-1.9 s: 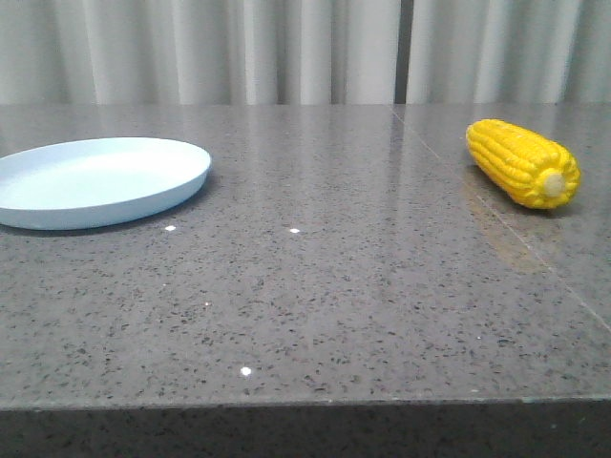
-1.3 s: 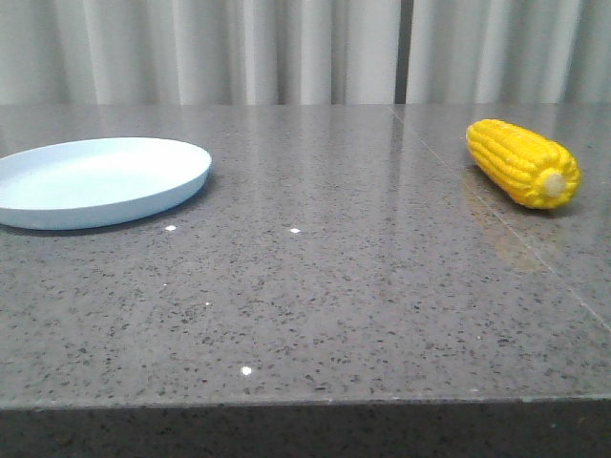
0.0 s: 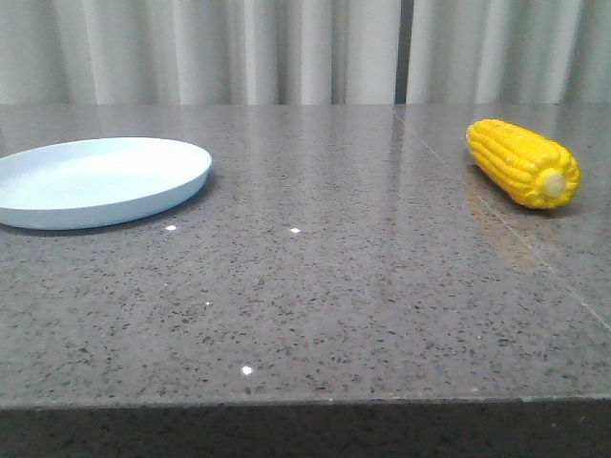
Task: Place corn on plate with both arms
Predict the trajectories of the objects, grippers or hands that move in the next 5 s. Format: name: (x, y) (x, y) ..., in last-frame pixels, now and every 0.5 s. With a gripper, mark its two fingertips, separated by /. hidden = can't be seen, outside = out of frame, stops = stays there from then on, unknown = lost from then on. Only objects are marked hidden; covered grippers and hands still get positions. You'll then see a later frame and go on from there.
light blue plate: (94, 182) (94, 182) (94, 182) (94, 182) (94, 182) (110, 180) (201, 165) (264, 177) (266, 185) stops
robot's left gripper: outside outside outside outside outside outside (80, 104)/(82, 103) (161, 150)/(162, 150) (153, 155)/(172, 149) (32, 35)/(46, 33) outside

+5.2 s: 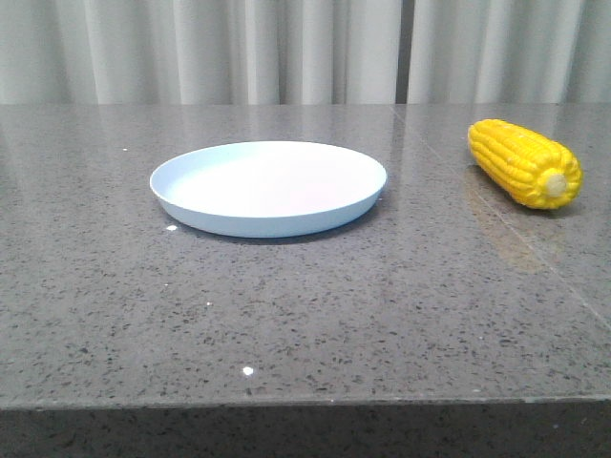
yellow corn cob: (523, 163) (523, 163) (523, 163) (523, 163) (520, 163) (508, 122) (418, 69) (304, 131) (280, 164) stops
robot's right gripper: outside outside outside (584, 58)/outside (493, 137)/(552, 154) (488, 131)/(531, 148) (391, 47)/(439, 63) (263, 117)/(314, 123) (258, 151)/(316, 156) (311, 3)/(373, 17) outside

